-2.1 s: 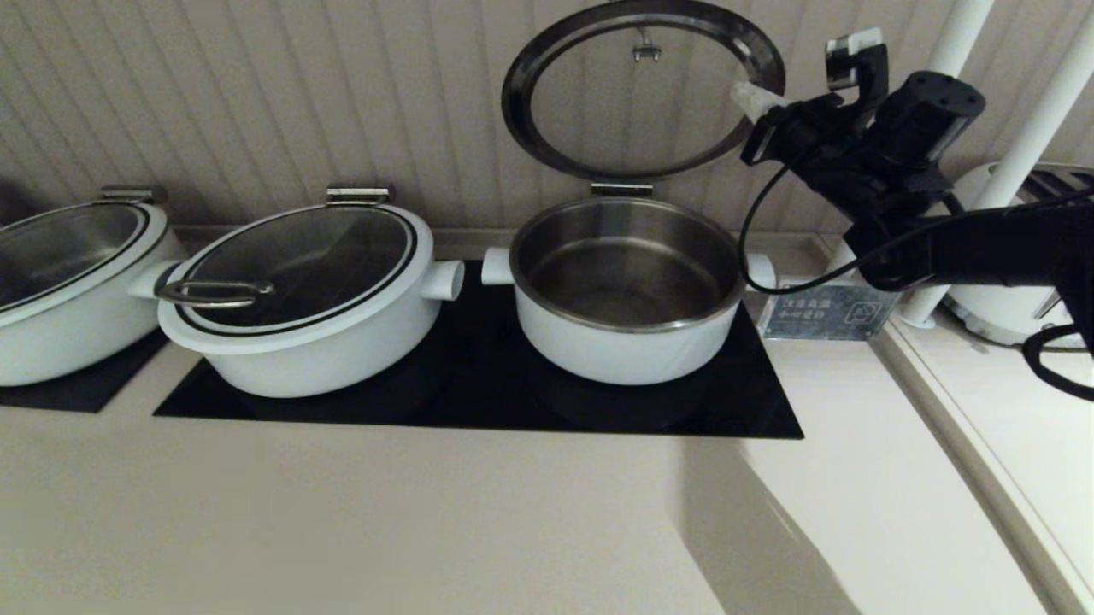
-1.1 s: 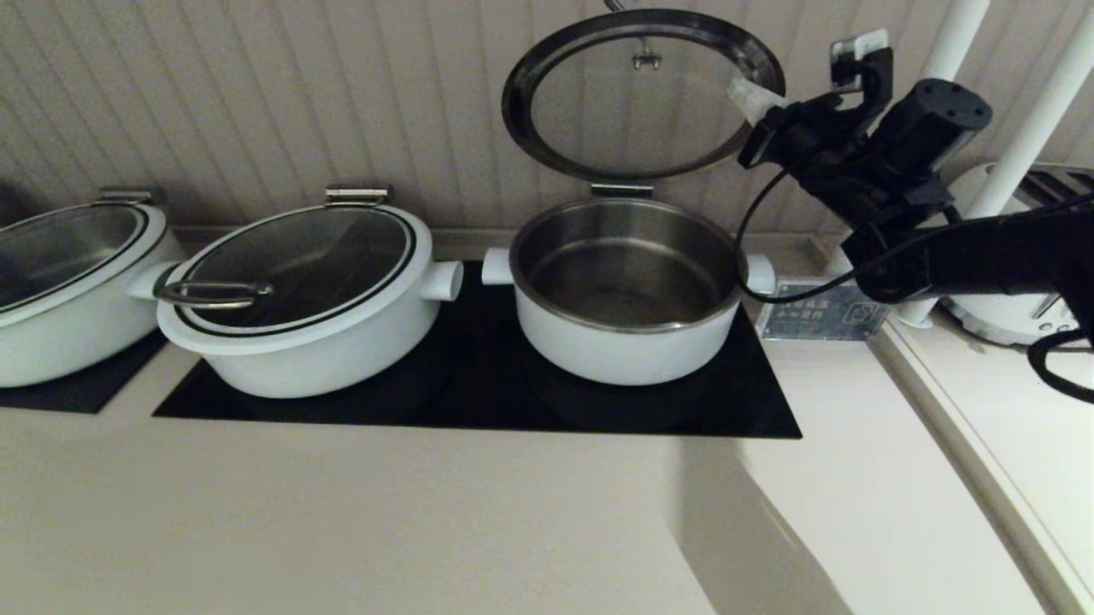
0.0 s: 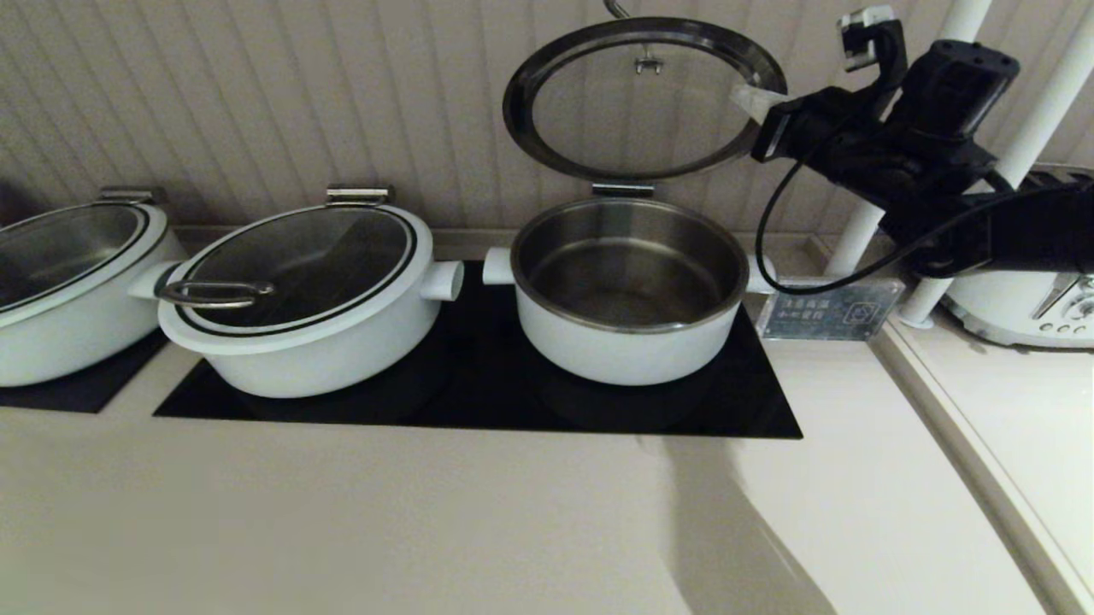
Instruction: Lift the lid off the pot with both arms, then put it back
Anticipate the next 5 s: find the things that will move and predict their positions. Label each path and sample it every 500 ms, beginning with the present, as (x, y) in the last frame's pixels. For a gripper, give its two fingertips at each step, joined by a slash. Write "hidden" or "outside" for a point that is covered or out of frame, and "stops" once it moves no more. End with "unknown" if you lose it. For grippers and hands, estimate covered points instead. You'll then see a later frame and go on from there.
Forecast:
robot's right gripper: (745, 87)/(748, 87) (749, 94)/(752, 94) (751, 105)/(753, 105) (758, 124)/(761, 124) (811, 121)/(814, 121) outside outside outside (787, 7)/(789, 6) (761, 31)/(764, 30) (733, 39)/(735, 38)

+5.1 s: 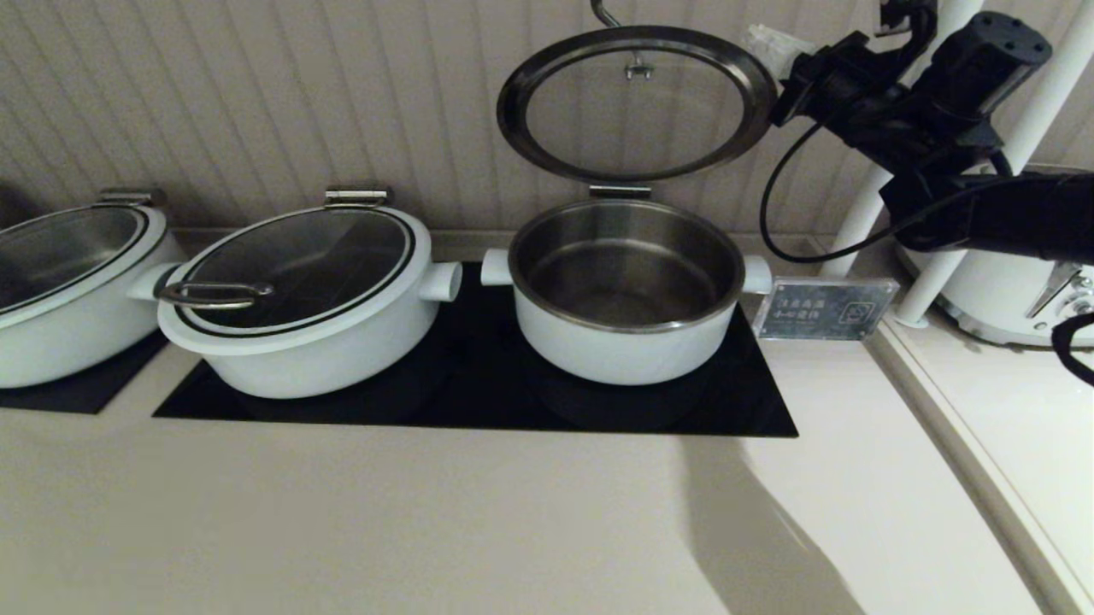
glass pot lid with white rim and metal handle: (638, 103) (639, 106) (639, 111) (638, 117) (638, 126) (637, 137) (636, 148) (636, 154) (636, 161) (635, 171) (632, 194)
robot's right gripper: (732, 39)/(734, 38) (731, 35)/(732, 34) (729, 49)/(731, 48) (728, 61)/(730, 60) (728, 79)/(730, 78) (728, 103)/(729, 101) (729, 123)/(730, 121) (726, 132)/(728, 131) (726, 105)/(727, 104) (718, 142)/(719, 141) (713, 180)/(715, 179)

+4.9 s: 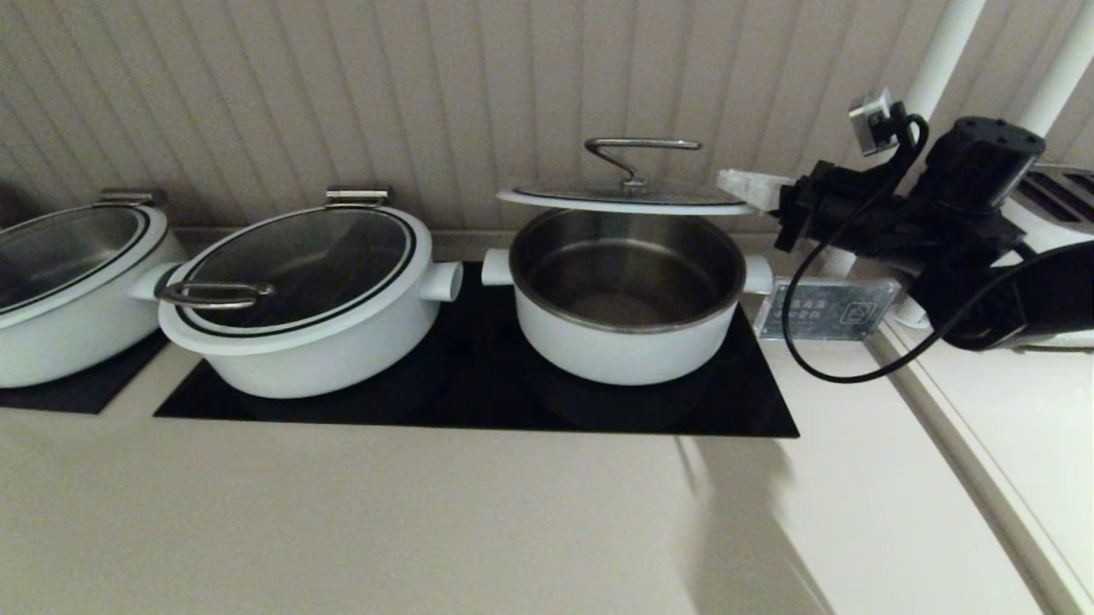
glass pot lid with white rim and metal handle: (632, 191) (632, 206) (629, 230) (627, 251) (626, 264) stops
robot's right gripper: (714, 174)/(715, 172) (712, 203)/(714, 202) (710, 238)/(711, 237) (706, 276)/(707, 275) (698, 302)/(699, 300) (701, 297)/(703, 296) (740, 243)/(742, 241) (794, 210)/(795, 208) (907, 220)/(909, 218) (1022, 398)/(1024, 396) (1074, 584)/(1078, 583)

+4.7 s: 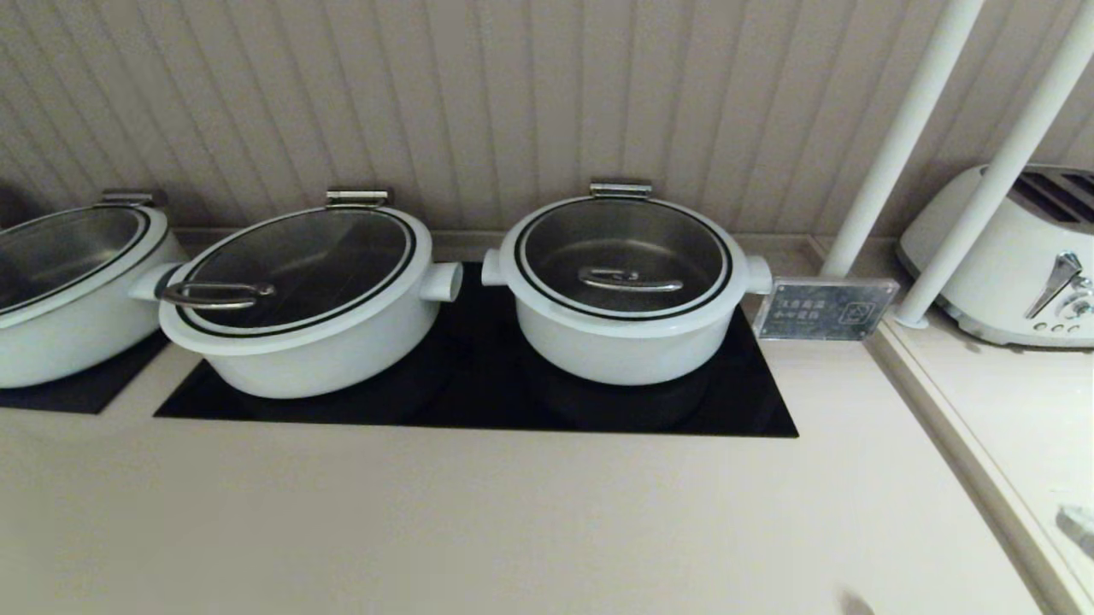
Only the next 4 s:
robot's right gripper: (1047, 510)/(1050, 509) outside outside outside outside stops

